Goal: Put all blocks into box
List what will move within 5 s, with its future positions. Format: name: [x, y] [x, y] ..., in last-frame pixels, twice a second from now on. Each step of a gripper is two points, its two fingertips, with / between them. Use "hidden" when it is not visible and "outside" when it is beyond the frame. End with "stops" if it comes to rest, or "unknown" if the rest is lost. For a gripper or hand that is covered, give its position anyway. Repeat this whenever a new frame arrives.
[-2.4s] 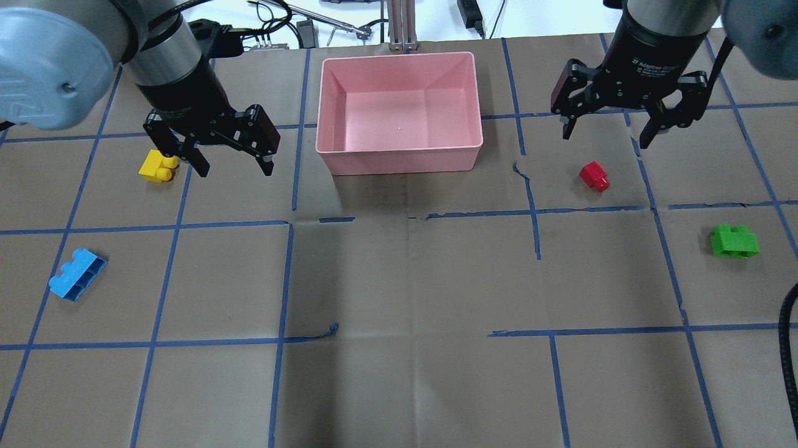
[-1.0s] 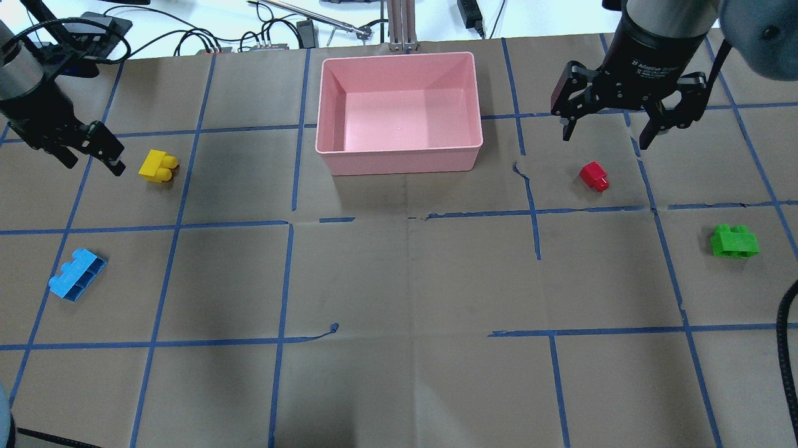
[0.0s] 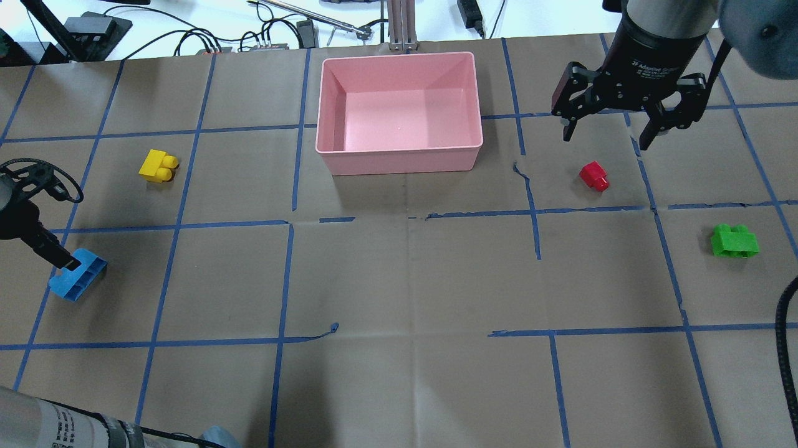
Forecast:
blue block: [77, 274] [77, 274] [71, 268] [101, 203] [206, 136] [312, 115] [368, 119] [374, 129] stops
green block: [734, 241] [734, 241] [734, 241] [734, 241] [734, 241] [734, 241] [734, 241] [734, 241] [736, 243] [741, 243] [766, 188]
robot's left gripper: [54, 242]/[77, 265] [72, 258]/[91, 279] [71, 256]/[87, 270] [95, 192]/[116, 203] [193, 125]/[222, 129] [317, 89]/[344, 94] [330, 88]/[369, 96] [237, 93]/[275, 102] [136, 124]/[172, 134] [130, 149]/[162, 159] [143, 159]/[173, 169]
robot's right gripper: [568, 138]/[637, 146] [569, 137]/[637, 145] [597, 133]/[664, 134] [726, 131]/[792, 135] [779, 152]/outside [734, 187]/[786, 190] [707, 217]/[752, 216] [705, 229]/[749, 228] [715, 237]/[753, 236] [719, 238]/[752, 238] [746, 188]/[783, 187]

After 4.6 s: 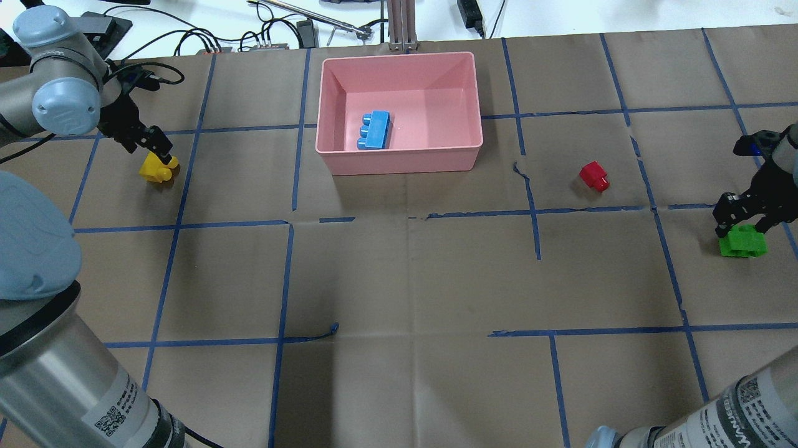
yellow block: [158, 165] [156, 167] [153, 161] [209, 141] [268, 121] [321, 112] [348, 136] stops
green block: [742, 241] [772, 174] [675, 81] [591, 94] [508, 111] [444, 124] stops
red block: [595, 177] [595, 177] [595, 177] [595, 177] [595, 177] [595, 177] [595, 177] [595, 177] [596, 177] [598, 173] [603, 136]
robot's left gripper: [134, 151]/[166, 161] [145, 161]/[173, 171] [149, 159]/[171, 167] [189, 124]/[215, 130] [251, 104]/[279, 104] [318, 110]/[344, 105] [326, 106]/[367, 99] [282, 118]/[329, 116] [226, 137]/[281, 137] [208, 129]/[266, 130] [201, 126]/[261, 128]
robot's right gripper: [722, 233]/[756, 233] [747, 170]/[784, 168] [653, 78]/[691, 71] [485, 66]/[521, 61] [420, 77]/[459, 75] [459, 54]/[506, 52] [565, 56]/[612, 51] [595, 124]/[635, 117] [579, 176]/[616, 169] [584, 181]/[608, 176] [595, 160]/[609, 157]

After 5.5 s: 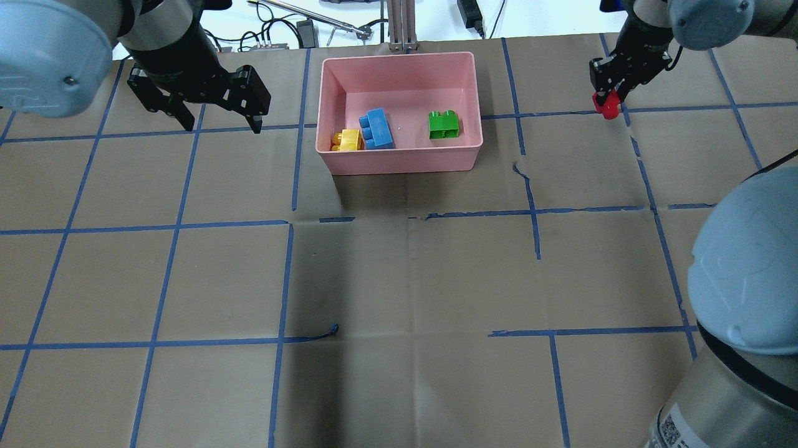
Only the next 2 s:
red block: [607, 103] [515, 67] [414, 121] [401, 118] [394, 113]
robot's right gripper: [596, 103]/[613, 101] [504, 67]/[521, 67] [423, 85]/[452, 89] [423, 73]/[467, 78] [502, 69]/[555, 69]

